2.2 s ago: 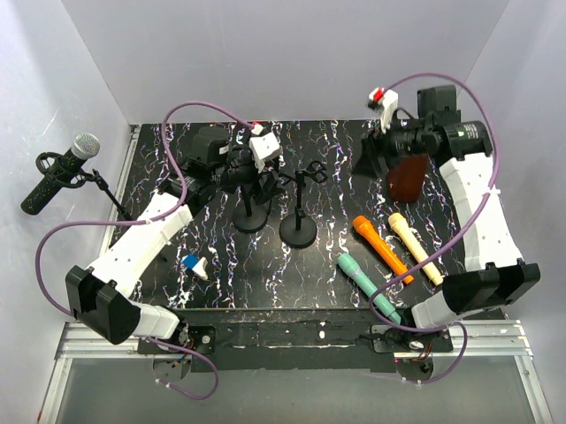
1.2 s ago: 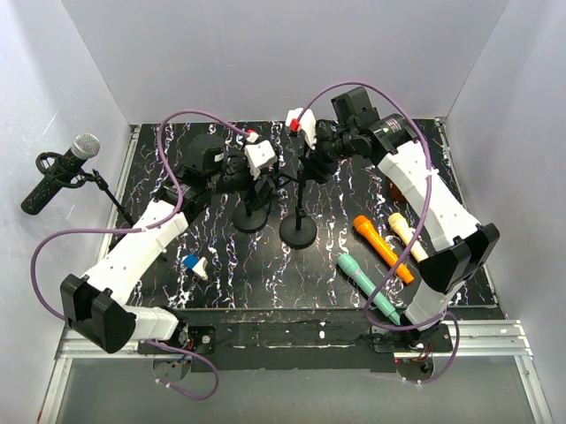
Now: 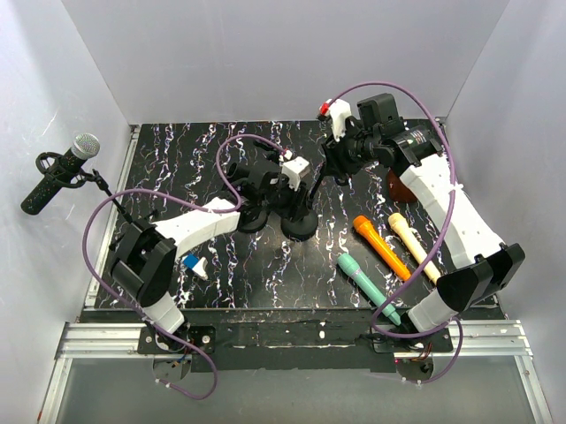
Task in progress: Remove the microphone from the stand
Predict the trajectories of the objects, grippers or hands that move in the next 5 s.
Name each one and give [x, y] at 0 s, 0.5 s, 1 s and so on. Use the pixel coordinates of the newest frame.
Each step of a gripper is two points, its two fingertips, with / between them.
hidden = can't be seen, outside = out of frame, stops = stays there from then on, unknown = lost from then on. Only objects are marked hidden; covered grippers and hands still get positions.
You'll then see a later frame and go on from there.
black round-base microphone stand: [310, 202] [310, 201] [314, 196] [319, 195] [314, 204] [310, 212] [312, 214] stops
robot's left gripper: [299, 205]/[309, 212] [309, 205]/[314, 209] [312, 201]/[315, 204] [313, 198]/[315, 203] [311, 206]/[313, 210] [305, 211]/[306, 214] [306, 214]/[307, 216] [307, 210]/[308, 213] [301, 198]/[305, 214] [302, 194]/[309, 212] [304, 209]/[306, 219]
robot's right gripper: [326, 171]/[334, 163] [328, 168]/[336, 161] [332, 167]/[341, 161] [332, 172]/[342, 170] [344, 139]/[356, 138] [341, 192]/[346, 180] [314, 186]/[316, 175] [315, 175]/[315, 175] stops

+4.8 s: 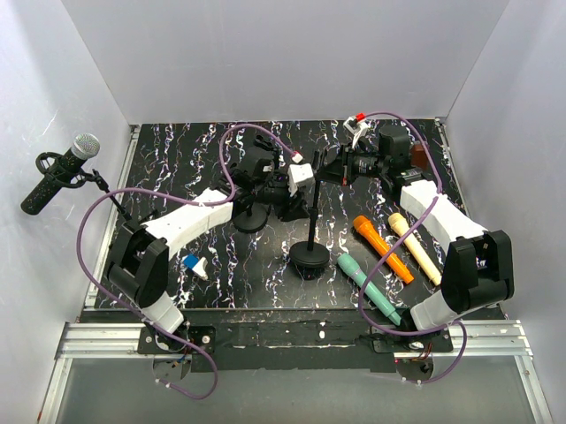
black round-base microphone stand: [312, 218] [314, 211] [316, 203] [317, 202] [311, 216] [307, 221] [306, 220] [309, 217] [314, 212] [307, 204] [305, 205]
robot's left gripper: [306, 204]/[309, 215] [304, 211]/[306, 218] [305, 206]/[306, 208] [310, 198]/[311, 198] [284, 182]/[293, 199] [295, 205]/[294, 223] [300, 205]/[299, 218] [303, 204]/[303, 206] [310, 205]/[310, 207] [302, 199]/[303, 199] [304, 199]/[304, 199]
robot's right gripper: [316, 175]/[316, 175] [315, 175]/[315, 175] [316, 172]/[316, 172] [322, 178]/[322, 178] [313, 182]/[313, 182] [310, 178]/[310, 178] [310, 177]/[310, 177] [314, 173]/[314, 173] [328, 176]/[328, 176] [319, 191]/[319, 191] [323, 185]/[329, 177]

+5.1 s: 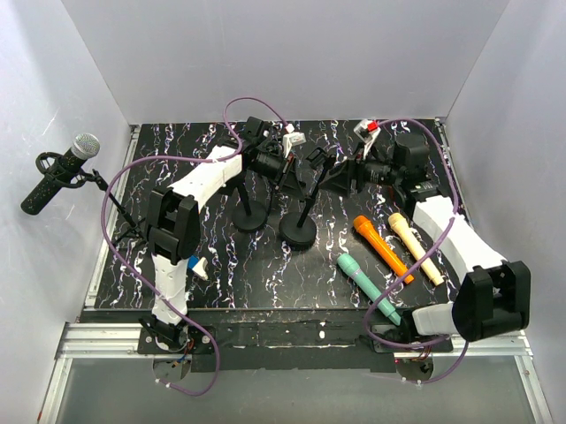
robot's left gripper: [304, 198]/[304, 199] [303, 196]/[304, 197] [300, 189]/[306, 190] [300, 194]/[301, 215] [308, 199]/[306, 214] [307, 203]/[304, 217] [307, 202]/[306, 210] [307, 200]/[308, 206] [299, 191]/[300, 194] [295, 185]/[300, 199] [310, 191]/[310, 204]
robot's right gripper: [319, 183]/[328, 172] [314, 171]/[317, 167] [311, 186]/[313, 181] [313, 176]/[316, 174] [312, 175]/[315, 174] [314, 172]/[317, 172] [315, 171]/[318, 171] stops

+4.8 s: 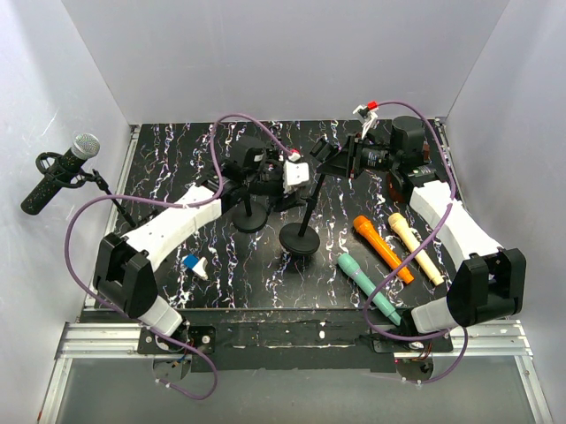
black round-base microphone stand: [308, 205] [308, 206] [308, 205] [310, 185] [316, 189] [312, 203] [307, 215] [308, 216] [307, 217] [307, 218] [312, 214]
robot's left gripper: [304, 186]/[306, 203] [306, 192]/[306, 207] [304, 200]/[304, 203] [307, 182]/[308, 184] [313, 189]/[314, 190] [293, 175]/[303, 189] [295, 196]/[297, 221] [302, 201]/[301, 214] [302, 210]/[302, 214] [302, 209]/[301, 213] [305, 213]/[305, 216]
robot's right gripper: [317, 168]/[320, 166] [317, 168]/[319, 167] [316, 169]/[318, 168] [324, 164]/[326, 160] [322, 181]/[323, 177] [316, 185]/[317, 183] [314, 182]/[315, 181] [313, 181]/[314, 180] [312, 180]/[313, 179] [308, 177]/[311, 176] [310, 174]/[310, 174]

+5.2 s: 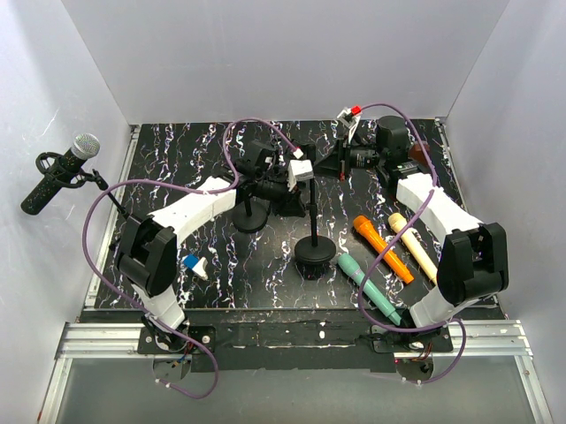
black round-base microphone stand: [314, 212] [316, 207] [312, 200] [312, 203] [313, 214] [313, 217] [317, 209] [326, 187] [334, 167] stops
robot's left gripper: [304, 211]/[305, 214] [304, 198]/[312, 213] [275, 169]/[291, 188] [271, 145]/[289, 168] [281, 155]/[294, 180] [292, 144]/[304, 170] [268, 122]/[286, 152] [224, 110]/[248, 138] [126, 105]/[166, 126] [69, 131]/[115, 145] [72, 145]/[101, 155]
robot's right gripper: [309, 170]/[309, 170] [310, 165]/[310, 165] [312, 163]/[312, 163] [317, 179]/[321, 171] [320, 189]/[328, 171] [316, 189]/[322, 173] [308, 206]/[313, 193] [317, 180]/[320, 176] [330, 144]/[338, 139] [332, 137]/[352, 129] [329, 142]/[348, 136]

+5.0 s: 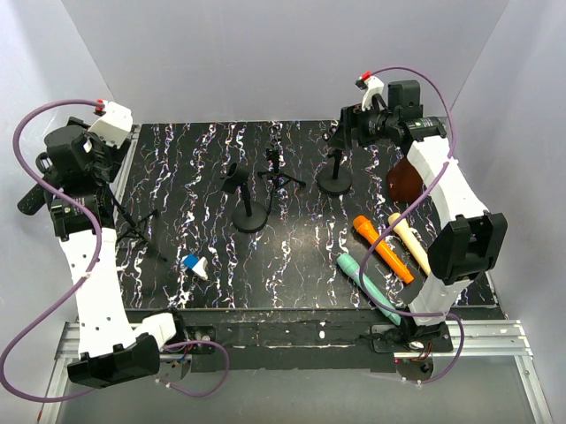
black microphone with silver head: [58, 175] [74, 165] [121, 159] [156, 167] [167, 174] [167, 174] [167, 174] [167, 174] [169, 171] [195, 158] [242, 138]
black tripod stand with shock mount: [111, 206] [118, 203] [151, 200] [194, 207] [199, 209] stops
robot's left gripper: [72, 145]/[100, 154] [85, 135]/[108, 144] [139, 129]/[158, 140] [169, 136]/[186, 149] [157, 130]/[188, 156] [153, 138]/[181, 167] [162, 140]/[189, 170] [170, 146]/[193, 172] [171, 146]/[193, 171] [170, 145]/[189, 169] [167, 138]/[194, 163]
robot's right gripper: [329, 143]/[348, 136] [329, 151]/[347, 145] [328, 143]/[345, 136] [325, 144]/[341, 137] [290, 152]/[299, 139] [238, 146]/[238, 128] [191, 153]/[192, 135] [185, 151]/[189, 136] [187, 153]/[188, 143] [225, 119]/[227, 110] [296, 72]/[302, 61]

